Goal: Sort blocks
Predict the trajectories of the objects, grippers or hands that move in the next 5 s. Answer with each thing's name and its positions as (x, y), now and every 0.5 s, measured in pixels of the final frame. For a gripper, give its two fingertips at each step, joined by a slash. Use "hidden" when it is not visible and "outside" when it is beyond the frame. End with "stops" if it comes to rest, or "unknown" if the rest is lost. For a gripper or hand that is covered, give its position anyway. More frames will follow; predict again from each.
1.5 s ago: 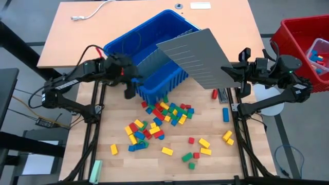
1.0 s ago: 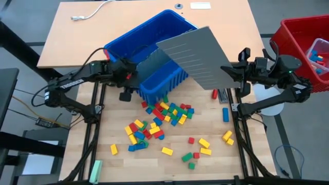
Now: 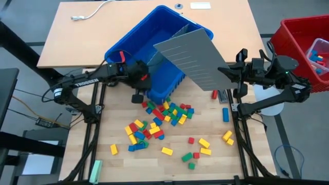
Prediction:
blue plastic bin: (159, 54) (159, 54) (159, 53) (159, 53) (150, 55) (153, 54) (157, 54) (160, 53) stops
gray slotted divider: (197, 59) (197, 60) (196, 61) (195, 61) (194, 62) (194, 62) (193, 63) (193, 64) (195, 64) (200, 61) (193, 63)
robot's left gripper: (151, 88)/(151, 88) (151, 87)/(150, 90) (149, 79)/(147, 88) (151, 83)/(149, 90) (160, 81)/(159, 84) (166, 80)/(166, 83) (178, 81)/(178, 85) (184, 88)/(184, 93) (183, 86)/(183, 95) (169, 77)/(171, 87) (147, 64)/(149, 73)
robot's right gripper: (219, 68)/(219, 68) (219, 68)/(219, 68) (219, 68)/(219, 68) (217, 69)/(217, 69) (217, 69)/(217, 69) (217, 69)/(217, 69) (217, 69)/(217, 69) (216, 70)/(216, 70) (216, 70)/(216, 70) (217, 70)/(217, 70) (213, 71)/(213, 71)

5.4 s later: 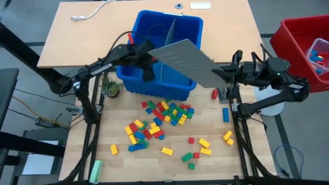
gray slotted divider: (190, 63) (189, 63) (184, 64) (181, 63) (169, 64) (162, 65) (161, 64) (159, 62) (159, 63) (159, 63) (160, 61)
gray slotted divider: (168, 50) (168, 51) (165, 55) stops
green rectangular block: (151, 104) (151, 104) (155, 110) stops
long red block: (158, 115) (158, 115) (162, 120) stops
robot's left gripper: (150, 62)/(152, 69) (157, 81)/(158, 88) (163, 83)/(164, 90) (155, 71)/(156, 80) (128, 50)/(132, 59) (135, 43)/(139, 53) (131, 53)/(133, 63) (137, 47)/(139, 57) (141, 54)/(143, 62) (143, 57)/(144, 58) (132, 51)/(132, 51)
robot's right gripper: (213, 69)/(213, 69) (211, 69)/(211, 69) (205, 71)/(205, 71) (205, 69)/(205, 69) (191, 65)/(191, 65) (178, 67)/(178, 67) (178, 65)/(178, 65) (175, 67)/(175, 67) (175, 66)/(175, 66) (175, 65)/(175, 64) (198, 53)/(200, 46)

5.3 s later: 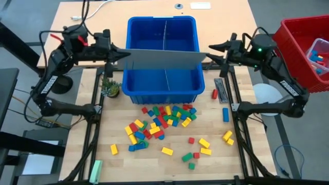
gray slotted divider: (160, 59) (159, 59) (157, 58) (155, 54) (153, 55) (153, 55) (153, 55) (156, 54) (161, 54) (166, 54) (164, 55)
robot's left gripper: (130, 53)/(130, 53) (126, 51)/(126, 52) (129, 49)/(129, 50) (124, 45)/(124, 45) (122, 44)/(122, 44) (122, 44)/(122, 44) (122, 44)/(122, 44) (123, 44)/(123, 44) (137, 53)/(137, 53) (135, 51)/(135, 52) (131, 52)/(131, 52)
robot's right gripper: (205, 55)/(208, 48) (202, 57)/(202, 52) (198, 52)/(198, 51) (205, 60)/(205, 56) (198, 62)/(198, 56) (200, 60)/(200, 55) (198, 60)/(197, 54) (194, 53)/(194, 53) (201, 49)/(201, 48) (198, 50)/(198, 50) (195, 53)/(195, 53)

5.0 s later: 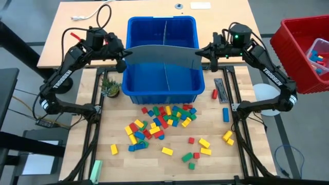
robot's left gripper: (130, 52)/(130, 52) (129, 53)/(129, 54) (126, 56)/(126, 57) (127, 59)/(127, 59) (127, 59)/(128, 59) (129, 59)/(129, 59) (131, 58)/(131, 58) (131, 57)/(131, 58) (132, 58)/(132, 58) stops
robot's right gripper: (194, 53)/(194, 53) (192, 54)/(192, 54) (191, 54)/(191, 54) (193, 51)/(193, 51) (193, 52)/(193, 52) (195, 54)/(195, 54) (198, 54)/(198, 54) (198, 55)/(198, 55) (199, 55)/(199, 55) (201, 56)/(201, 56) (201, 53)/(201, 53)

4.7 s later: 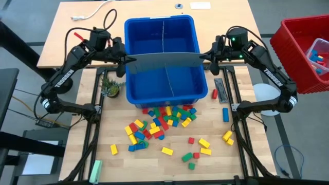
robot's right gripper: (201, 55)/(201, 55) (201, 51)/(201, 51) (199, 54)/(199, 54) (200, 51)/(200, 51) (198, 53)/(198, 53) (198, 55)/(198, 55) (197, 54)/(197, 54) (197, 52)/(197, 52) (195, 50)/(195, 50) (194, 51)/(194, 51) (197, 54)/(197, 54)

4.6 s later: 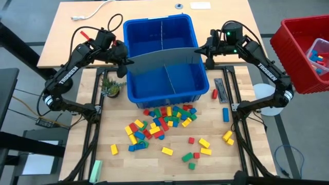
blue plastic bin: (164, 61) (164, 61) (164, 62) (164, 64) (165, 66) (166, 67) (167, 68) (170, 68) (171, 67) stops
gray slotted divider: (163, 59) (164, 61) (164, 64) (165, 67) (165, 70) (166, 72) (167, 74) (170, 76) stops
gray slotted divider: (164, 58) (164, 59) (164, 60) (165, 62) (165, 65) (167, 66) (168, 68) (171, 67) (172, 66) stops
red cube block: (146, 112) (146, 113) (146, 113) (146, 115) (145, 117) stops
green rectangular block: (157, 113) (158, 113) (158, 114) (158, 116) (157, 118) stops
yellow rectangular block: (169, 111) (169, 112) (169, 112) (169, 115) (169, 117) (169, 118) stops
long red block: (163, 124) (163, 124) (163, 125) (163, 127) (164, 129) stops
yellow rectangular block: (186, 122) (186, 122) (187, 122) (187, 124) (188, 126) (189, 128) (189, 130) stops
blue cube block: (193, 110) (193, 110) (193, 110) (195, 112) (196, 115) (197, 117) stops
green cube block: (193, 117) (193, 117) (194, 117) (195, 118) (196, 120) (196, 122) stops
robot's left gripper: (133, 62)/(134, 63) (134, 62)/(134, 63) (136, 65)/(136, 65) (137, 68)/(137, 68) (137, 68)/(137, 68) (137, 69)/(137, 70) (137, 69)/(137, 70) (141, 72)/(141, 73) (144, 76)/(144, 76) stops
robot's right gripper: (194, 51)/(194, 51) (198, 54)/(198, 54) (199, 59)/(199, 59) (199, 61)/(199, 61) (200, 66)/(200, 66) (201, 70)/(201, 70) (201, 68)/(201, 68) (203, 70)/(203, 70) (204, 69)/(204, 69) (204, 68)/(204, 66) (206, 57)/(207, 53)

